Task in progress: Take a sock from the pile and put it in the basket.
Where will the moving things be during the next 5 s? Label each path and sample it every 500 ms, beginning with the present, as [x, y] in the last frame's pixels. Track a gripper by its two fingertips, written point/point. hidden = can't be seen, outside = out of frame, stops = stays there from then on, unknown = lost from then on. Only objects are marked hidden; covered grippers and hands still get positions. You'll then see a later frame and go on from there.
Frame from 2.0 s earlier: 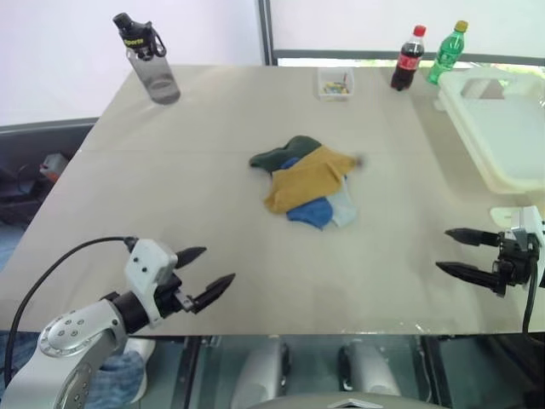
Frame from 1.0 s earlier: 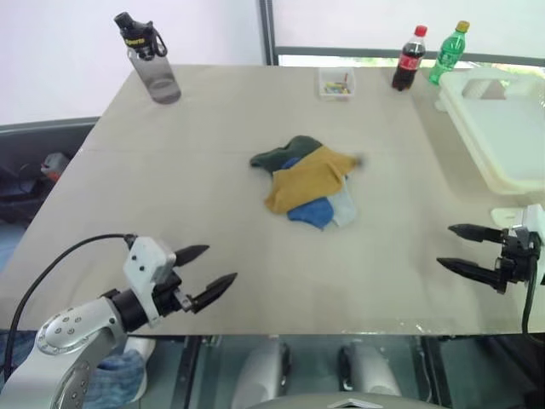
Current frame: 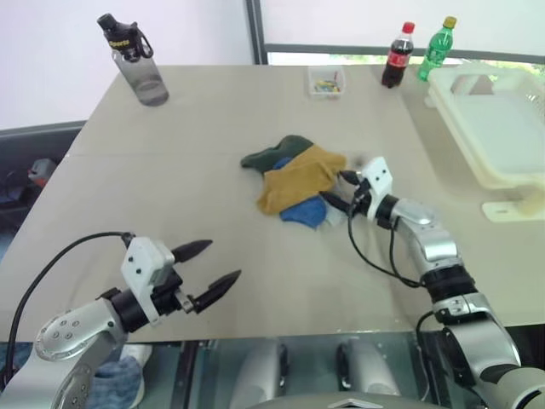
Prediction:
mustard yellow sock: [297, 187] [331, 201] [365, 216] [407, 226] [363, 228] [330, 233] [334, 239] [334, 239] [334, 239] [334, 239] [338, 242]
left gripper: [213, 241]/[241, 270] [215, 242]/[243, 272] [217, 243]/[245, 273] [218, 244]/[246, 274] [220, 246]/[247, 277] [223, 248]/[249, 279] [230, 247]/[254, 281] [235, 245]/[258, 280] stops
right gripper: [339, 172]/[319, 193] [375, 190]/[362, 204] [411, 207]/[404, 215] [454, 214]/[453, 216] [367, 223]/[365, 225] [308, 228]/[304, 233] [380, 217]/[369, 224] [382, 233]/[372, 241] [377, 237]/[370, 242] [372, 241]/[368, 244] [376, 247]/[373, 249]

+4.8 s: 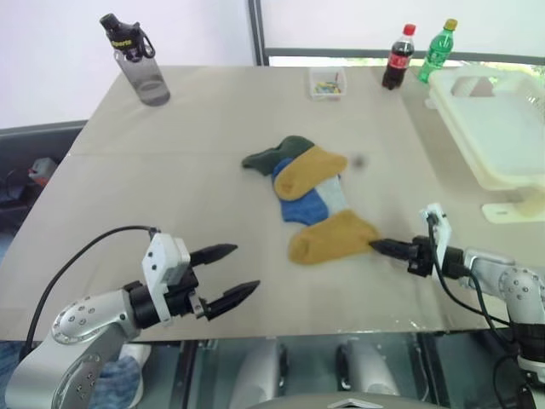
mustard yellow sock: [334, 239] [344, 247] [354, 256] [352, 256] [351, 256] [347, 255] stops
left gripper: [238, 246]/[261, 281] [239, 245]/[261, 280] [239, 245]/[261, 279] [240, 244]/[263, 278] [231, 227]/[254, 259] [214, 210]/[242, 237] [208, 206]/[238, 232] [208, 207]/[238, 232] [211, 209]/[240, 234] [212, 211]/[241, 236] [213, 213]/[242, 239]
right gripper: [371, 242]/[369, 244] [383, 255]/[380, 257] [394, 268]/[392, 271] [393, 210]/[379, 219] [361, 165]/[352, 172] [340, 153]/[336, 156] [334, 155]/[331, 159] [338, 159]/[336, 162] [336, 165]/[333, 168] [334, 168]/[332, 171] [333, 169]/[331, 172]

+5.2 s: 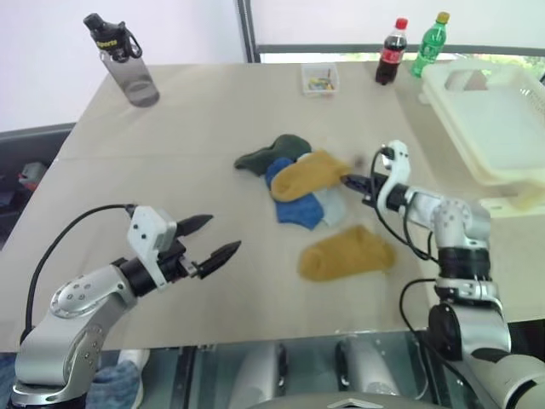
mustard yellow sock: [309, 176] [336, 200] [339, 199] [340, 199] [341, 200] [337, 223] [345, 237] [351, 245] [351, 249] stops
left gripper: [213, 216]/[242, 241] [226, 212]/[252, 239] [290, 204]/[315, 208] [308, 188]/[310, 192] [305, 198]/[307, 200] [301, 216]/[303, 219] [306, 235]/[307, 238] [308, 247]/[309, 250] [309, 248]/[310, 250] [308, 250]/[309, 252] [319, 252]/[321, 255]
right gripper: [342, 176]/[340, 179] [368, 209]/[366, 211] [367, 208]/[365, 210] [363, 210]/[361, 213] [364, 212]/[362, 215] [365, 219]/[364, 222] [379, 231]/[377, 233] [390, 242]/[386, 245] [396, 248]/[383, 251] [429, 245]/[412, 251] [391, 225]/[375, 239]

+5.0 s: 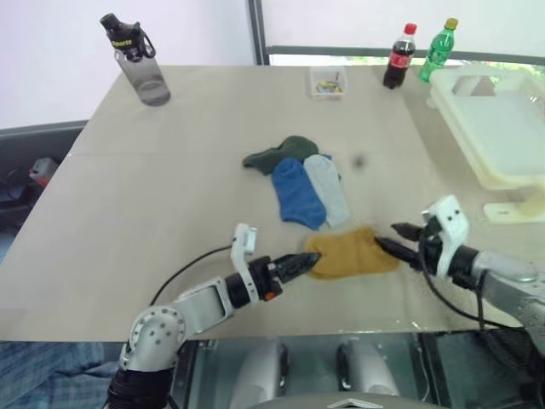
mustard yellow sock: [352, 255] [349, 255] [350, 256] [354, 253] [359, 248] [363, 249] [365, 250] [368, 252] [364, 252] [360, 251] [369, 245]
mustard yellow sock: [352, 252] [349, 252] [350, 253] [353, 250] [357, 243] [361, 243] [364, 246] [367, 248] [363, 248] [359, 247] [368, 242]
left gripper: [319, 252]/[321, 255] [308, 260]/[309, 262] [324, 251]/[325, 254] [341, 246]/[343, 249] [347, 233]/[348, 235] [355, 229]/[357, 232] [361, 230]/[362, 233] [367, 232]/[368, 235] [340, 226]/[348, 240] [308, 219]/[323, 246] [288, 207]/[307, 243]
right gripper: [391, 225]/[375, 239] [383, 236]/[366, 250] [379, 237]/[362, 251] [376, 235]/[359, 248] [376, 234]/[359, 249] [378, 235]/[359, 251] [382, 235]/[359, 252] [386, 235]/[359, 253] [381, 240]/[360, 253] [377, 244]/[361, 254] [381, 244]/[371, 249]

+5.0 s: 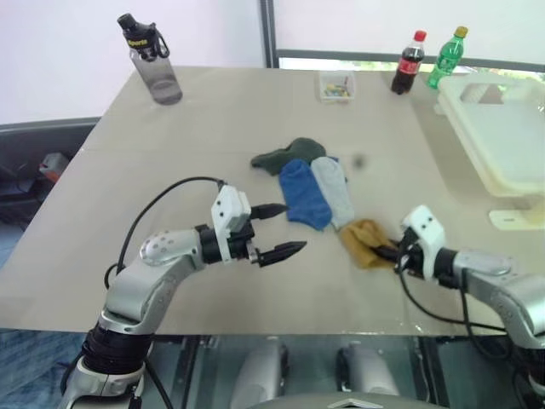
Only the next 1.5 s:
mustard yellow sock: [369, 245] [508, 92] [525, 146] [519, 149]
mustard yellow sock: [368, 242] [509, 88] [525, 143] [519, 147]
left gripper: [288, 207]/[307, 243] [299, 172]/[319, 211] [302, 170]/[326, 207] [275, 183]/[301, 215]
right gripper: [381, 244]/[371, 249] [513, 97]/[508, 101] [527, 143]/[523, 147] [508, 85]/[469, 112]

